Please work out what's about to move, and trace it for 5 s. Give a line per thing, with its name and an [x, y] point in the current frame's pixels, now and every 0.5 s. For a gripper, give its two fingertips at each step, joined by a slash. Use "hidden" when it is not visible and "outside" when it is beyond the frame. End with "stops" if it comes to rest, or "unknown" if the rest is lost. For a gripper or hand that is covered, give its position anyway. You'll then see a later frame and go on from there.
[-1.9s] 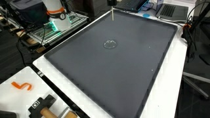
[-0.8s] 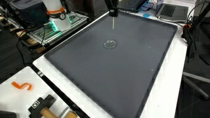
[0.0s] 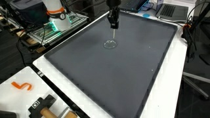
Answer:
thin wooden stick: [114, 33] [114, 35] [114, 37] [114, 38] [114, 38] [114, 37] [115, 35] [115, 30] [116, 26] [117, 24] [118, 24]
gripper: [114, 29]/[115, 28] [115, 31]/[115, 30] [114, 33]/[115, 32] [115, 34]/[115, 33] [115, 34]/[115, 33] [115, 34]/[115, 33] [116, 30]/[116, 30] [116, 25]/[117, 24] [117, 20]/[117, 20] [118, 18]/[119, 18] [120, 17]/[120, 17]

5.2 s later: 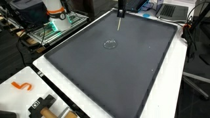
thin wooden stick: [119, 23] [120, 28] [122, 32] [122, 35] [123, 37] [123, 38] [124, 39] [126, 40] [128, 39] [126, 38] [124, 35]
gripper: [121, 17]/[121, 17] [122, 21]/[122, 22] [124, 26]/[124, 26] [125, 29]/[125, 30] [125, 31]/[125, 31] [125, 32]/[125, 33] [126, 33]/[126, 34] [128, 34]/[128, 34] [130, 32]/[130, 32] [127, 32]/[127, 32] [124, 30]/[125, 29]

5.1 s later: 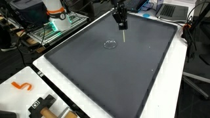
thin wooden stick: [124, 35] [121, 34] [122, 34] [124, 34] [122, 34] [120, 34] [119, 33] [118, 32] [117, 33] [118, 32] [120, 32]
gripper: [124, 29]/[124, 29] [121, 28]/[122, 27] [120, 29]/[121, 28] [125, 28]/[126, 27] [124, 27]/[125, 25] [116, 31]/[117, 29] [115, 30]/[116, 28] [114, 30]/[115, 28] [113, 31]/[113, 29] [114, 29]/[114, 28] [116, 30]/[117, 28]

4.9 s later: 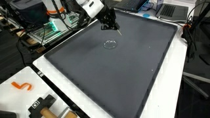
thin wooden stick: [119, 32] [121, 32] [118, 30] [114, 26] [114, 25] [115, 29] [113, 36] [113, 40] [113, 41] [113, 41] [114, 39]
gripper: [116, 29]/[116, 28] [118, 29]/[119, 27] [117, 26]/[118, 25] [114, 21]/[114, 20] [113, 20]/[114, 19] [114, 24]/[115, 23] [113, 32]/[114, 30] [113, 36]/[113, 35] [113, 37]/[114, 36] [113, 37]/[114, 36] [114, 35]/[115, 34]

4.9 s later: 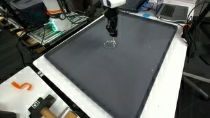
thin wooden stick: [114, 40] [115, 36] [117, 34] [118, 32] [121, 28] [123, 30] [123, 33] [123, 35] [123, 37] [123, 39] [124, 40]
gripper: [114, 36]/[114, 35] [115, 31]/[116, 30] [116, 30]/[116, 29] [120, 25]/[120, 25] [122, 21]/[122, 21] [125, 24]/[125, 24] [125, 27]/[125, 27] [125, 29]/[126, 30] [125, 31]/[125, 32] [125, 33]/[126, 33] [127, 34]/[127, 34]

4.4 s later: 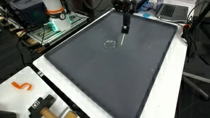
thin wooden stick: [123, 39] [124, 39] [125, 40] [126, 41] [128, 41] [127, 39] [127, 36] [124, 35] [122, 33] [120, 32] [117, 31]
gripper: [125, 33]/[126, 33] [127, 33]/[127, 34] [127, 34]/[127, 35] [129, 35]/[130, 35] [129, 36]/[130, 35] [126, 35]/[127, 34] [125, 32]/[126, 31] [122, 32]/[122, 31] [119, 30]/[119, 29] [116, 29]/[117, 27] [113, 29]/[114, 27]

